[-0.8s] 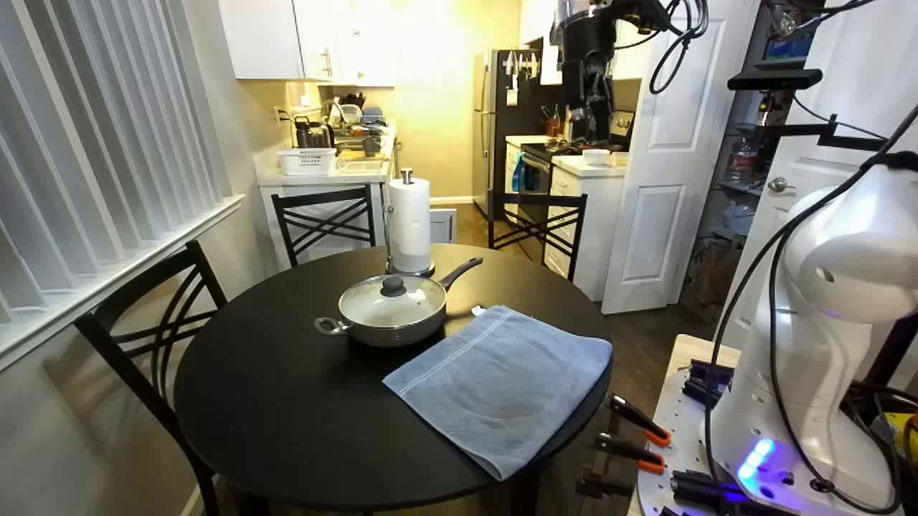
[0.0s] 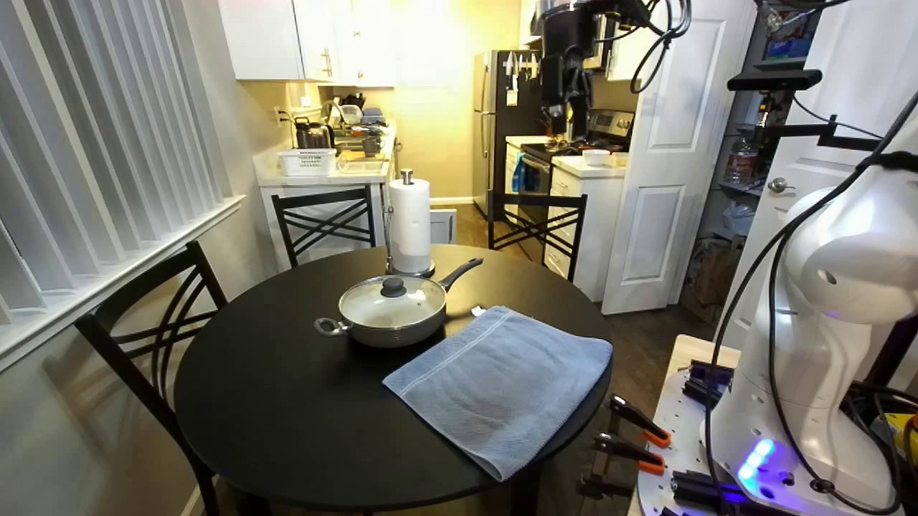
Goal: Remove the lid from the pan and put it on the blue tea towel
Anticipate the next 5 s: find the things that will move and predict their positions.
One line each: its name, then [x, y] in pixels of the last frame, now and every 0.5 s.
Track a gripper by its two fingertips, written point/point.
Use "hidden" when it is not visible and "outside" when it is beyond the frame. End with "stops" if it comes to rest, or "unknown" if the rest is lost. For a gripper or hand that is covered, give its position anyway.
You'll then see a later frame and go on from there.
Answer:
gripper: [581, 135]/[560, 134] [486, 162]/[461, 168] [464, 190]/[437, 197] [463, 191]/[437, 199] [453, 204]/[425, 213] [419, 268]/[389, 281] [412, 261]/[382, 271] [413, 276]/[383, 287] [411, 282]/[381, 292] [408, 287]/[378, 298] [404, 282]/[374, 291]

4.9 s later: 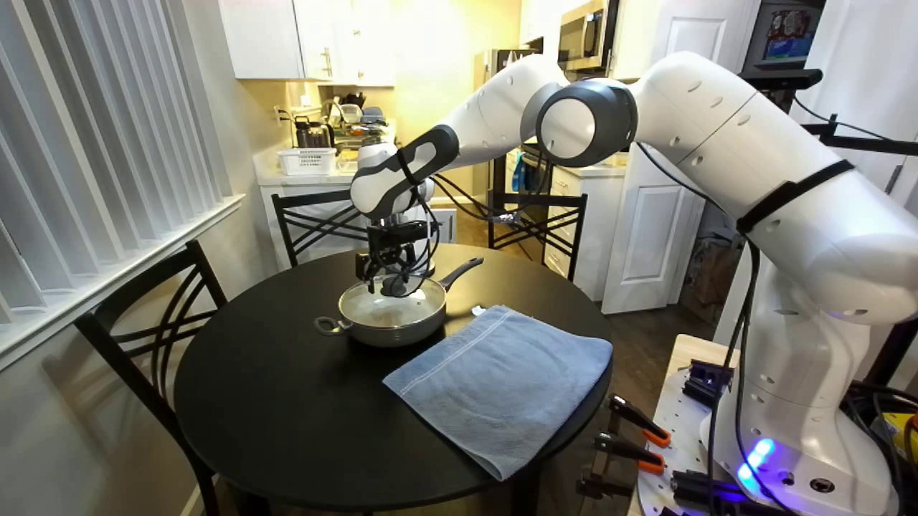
glass lid with black knob: [392, 300] [392, 299] [393, 298] [399, 301] [409, 307] [418, 312] [439, 326] [465, 344] [490, 360] [491, 360] [507, 357]
gripper: [404, 282]/[374, 292] [403, 284]/[379, 291] [403, 283]/[385, 288] [399, 274]/[380, 280] [405, 274]/[386, 279] [428, 294]/[410, 301] [445, 305]/[427, 311] [477, 324]/[459, 331] [494, 335]/[477, 344] [502, 340]/[486, 349] [513, 333]/[496, 341]

